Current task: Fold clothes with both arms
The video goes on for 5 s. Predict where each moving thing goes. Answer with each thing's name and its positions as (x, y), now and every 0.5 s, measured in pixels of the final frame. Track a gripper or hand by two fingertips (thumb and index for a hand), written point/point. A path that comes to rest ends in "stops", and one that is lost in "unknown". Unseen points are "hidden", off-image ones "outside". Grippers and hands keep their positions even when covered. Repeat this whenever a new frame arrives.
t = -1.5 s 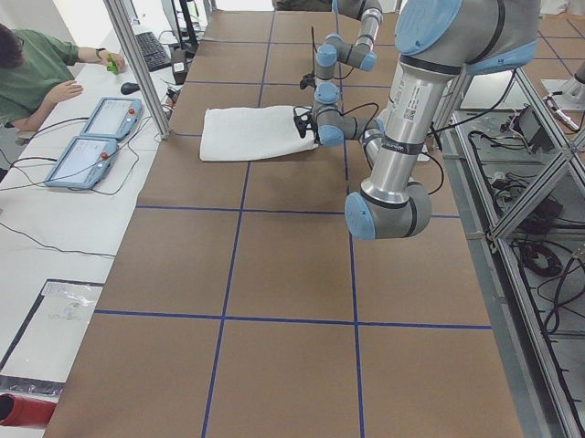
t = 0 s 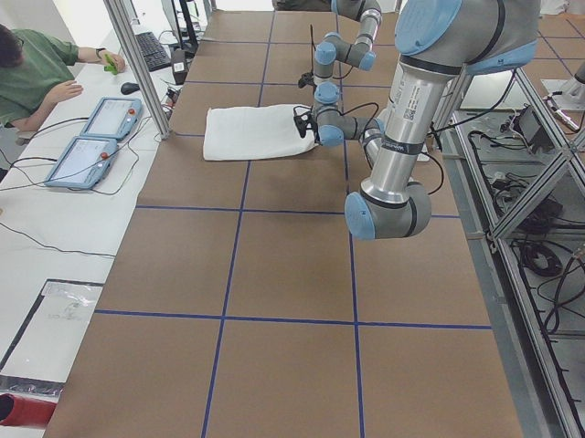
white garment: (260, 132) (272, 134) (285, 136) (298, 138) (293, 139) (288, 140) (284, 141) (281, 141) (279, 140) stops
robot's left gripper: (316, 142)/(316, 141) (318, 138)/(318, 137) (339, 131)/(338, 130) (358, 122)/(358, 122) (344, 119)/(344, 118) (317, 121)/(316, 120) (298, 123)/(298, 122) (281, 126)/(281, 125) (267, 132)/(267, 131) (263, 132)/(262, 130) (261, 140)/(256, 121)
robot's right gripper: (319, 118)/(320, 118) (319, 115)/(320, 114) (337, 111)/(337, 111) (352, 103)/(353, 103) (334, 99)/(335, 99) (312, 97)/(312, 97) (296, 99)/(296, 99) (283, 100)/(284, 100) (272, 103)/(273, 103) (264, 107)/(267, 105) (256, 106)/(269, 100)

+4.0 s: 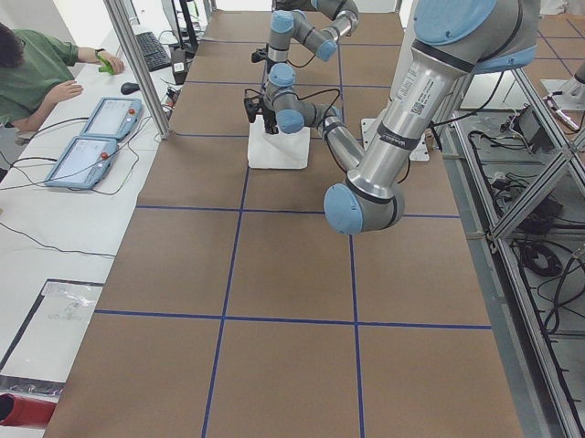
robot's left gripper: (267, 132)/(267, 131) (263, 131)/(262, 130) (261, 139)/(256, 122) (258, 146)/(251, 127) (255, 153)/(251, 133) stops
robot's right gripper: (273, 103)/(273, 103) (264, 106)/(267, 105) (256, 106)/(269, 100) (254, 108)/(267, 100) (249, 114)/(260, 106) (250, 119)/(259, 111) (254, 119)/(257, 117) (257, 117)/(257, 117) (262, 112)/(263, 111) (261, 107)/(261, 106) (251, 104)/(259, 97)

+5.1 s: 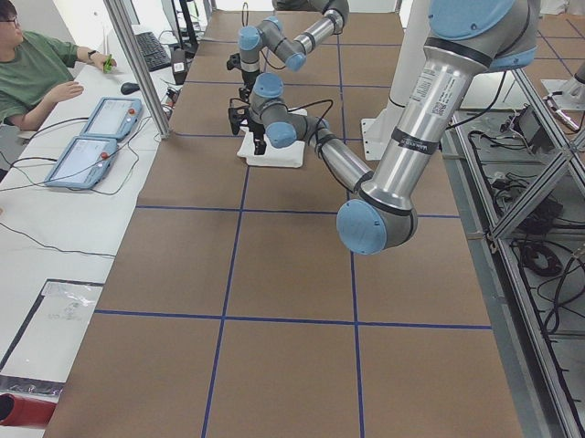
green-handled stick: (108, 55) (107, 52) (107, 49) (102, 46) (85, 40) (62, 36) (35, 32) (24, 35) (23, 42) (29, 51) (23, 59)
human hand on the left: (78, 82)/(84, 88) (78, 82)/(84, 88) (78, 82)/(84, 88) (77, 80)/(84, 86) (76, 70)/(82, 78) (69, 65)/(75, 71) (58, 63)/(66, 64) (52, 61)/(60, 61) (46, 59)/(56, 59) (40, 60)/(50, 58) (33, 68)/(43, 65)
human hand on the right: (101, 67)/(112, 68) (100, 68)/(110, 69) (99, 69)/(109, 70) (94, 70)/(105, 71) (81, 67)/(93, 68) (63, 57)/(72, 63) (41, 44)/(47, 57) (29, 36)/(32, 49) (17, 32)/(18, 44) (4, 36)/(4, 50) (9, 50)/(7, 61)
robot's left gripper: (256, 154)/(252, 133) (246, 166)/(244, 144) (231, 216)/(235, 191) (238, 276)/(250, 248) (257, 312)/(268, 282) (267, 319)/(276, 288) (276, 309)/(280, 277) (276, 316)/(281, 284) stops
robot's right gripper: (249, 103)/(258, 94) (239, 74)/(247, 63) (253, 29)/(256, 20) (282, 5)/outside (295, 1)/outside (297, 3)/outside (298, 6)/outside stops

